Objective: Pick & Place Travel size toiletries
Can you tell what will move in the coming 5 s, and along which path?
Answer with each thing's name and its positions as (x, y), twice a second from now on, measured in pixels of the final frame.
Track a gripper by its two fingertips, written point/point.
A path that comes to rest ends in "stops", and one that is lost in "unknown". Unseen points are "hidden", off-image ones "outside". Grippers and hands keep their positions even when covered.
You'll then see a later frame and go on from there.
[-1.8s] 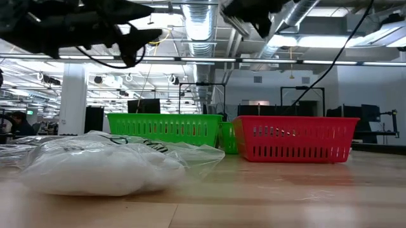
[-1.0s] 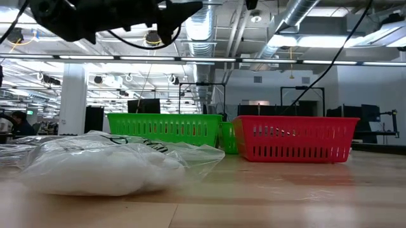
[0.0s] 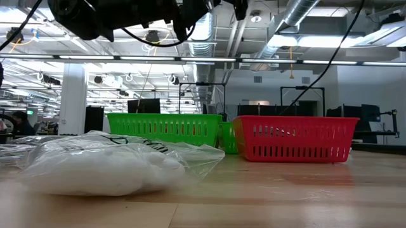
slim clear-wrapped toiletry packet: (207, 0) (212, 0) (213, 0) (213, 1) (190, 14) (172, 43) (168, 60) (167, 72) (165, 93) (166, 93) (169, 94)
robot's left gripper: outside outside outside outside (194, 15)/(194, 12) (177, 55)/(177, 52) (166, 68)/(165, 65) (169, 88)/(168, 85) (163, 108)/(163, 107) (165, 108)/(165, 106) (166, 109)/(166, 105)
robot's right gripper: outside outside outside outside outside (228, 8)/(228, 14) (242, 12)/(241, 19) (251, 3)/(248, 11) (259, 2)/(256, 11) stops

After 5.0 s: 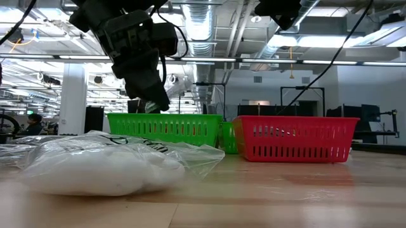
clear Vanity Pack bag: (114, 165) (114, 165) (114, 165) (114, 165) (114, 165) (114, 164) (114, 161) (112, 155) (126, 165) (223, 94) (229, 35)
robot's left gripper: (166, 109)/(166, 105) (168, 105)/(168, 102) (160, 62)/(155, 53) (151, 71)/(143, 63) (165, 125)/(152, 120) (175, 139)/(155, 136) (174, 152)/(159, 153) (165, 161)/(155, 163) (163, 153)/(163, 153) (186, 52)/(186, 52) outside

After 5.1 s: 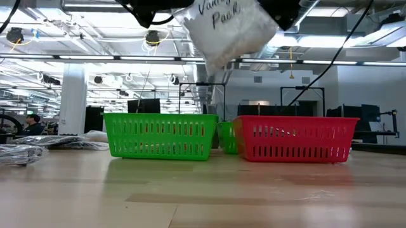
clear Vanity Pack bag: (230, 23) (229, 36) (229, 33) (235, 26) (235, 30) (239, 39) (243, 61) (244, 78) (245, 94) (252, 111) (254, 113)
robot's left gripper: (193, 3)/(193, 3) (200, 16)/(200, 16) (201, 14)/(201, 14) (207, 10)/(207, 10) (207, 14)/(207, 13) (200, 23)/(203, 20) (194, 29)/(197, 27) (193, 27)/(196, 24) stops
robot's right gripper: (260, 5)/(256, 14) outside/(249, 7) outside/(241, 16) (228, 22)/(227, 35) (226, 28)/(226, 29) (229, 40)/(229, 40) (236, 70)/(237, 70) (239, 81)/(239, 81) (236, 90)/(236, 90) (243, 105)/(243, 105) (244, 106)/(245, 108)

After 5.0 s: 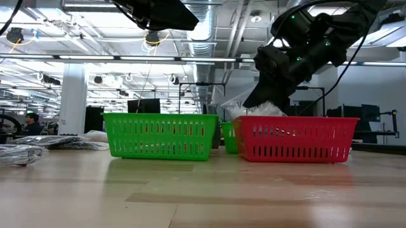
dark oval item in clear wrapper: (60, 141) (60, 141) (60, 141) (60, 141) (60, 141) (60, 141) (60, 141) (60, 141) (59, 138) (54, 127) (61, 128)
robot's left gripper: (193, 27)/(197, 24) (193, 27)/(197, 24) (193, 27)/(197, 24) (190, 32)/(192, 30) (135, 60)/(137, 58) (105, 89)/(108, 89) (77, 121)/(82, 123) (79, 125)/(87, 127) (78, 137)/(84, 143) (81, 140)/(82, 141) (85, 138)/(85, 138)
robot's right gripper: (244, 106)/(245, 108) (243, 117)/(245, 122) (239, 109)/(244, 118) (231, 86)/(234, 94) (235, 63)/(234, 75) (247, 48)/(242, 65) (259, 37)/(251, 56) (260, 37)/(252, 56) stops

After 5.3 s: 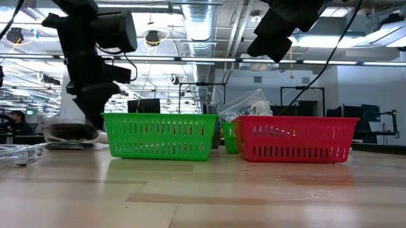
dark oval item in clear wrapper: (71, 131) (86, 114) (101, 97) (129, 92) (157, 87) (169, 94) (167, 102) hidden hidden hidden hidden
robot's left gripper: (101, 128)/(101, 128) (106, 118)/(106, 118) (126, 82)/(126, 82) (154, 56)/(154, 56) (177, 58)/(177, 58) (185, 75)/(185, 75) (183, 83)/(183, 83) (182, 84)/(184, 85) (176, 87)/(178, 89) (144, 100)/(145, 100) (119, 124)/(121, 124)
robot's right gripper: (257, 36)/(250, 53) (257, 36)/(250, 53) (258, 36)/(251, 53) (257, 36)/(251, 53) (265, 28)/(256, 47) (269, 24)/(260, 45) stops

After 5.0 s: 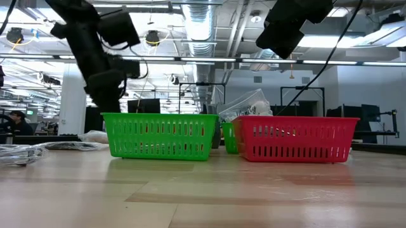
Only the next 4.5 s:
robot's left gripper: (119, 124)/(121, 124) (107, 135)/(110, 136) (113, 136)/(117, 138) (105, 143)/(109, 145) (100, 148)/(103, 150) (102, 149)/(102, 149) (104, 143)/(104, 142) (106, 146)/(102, 150) (111, 143)/(106, 148) (113, 143)/(109, 148)

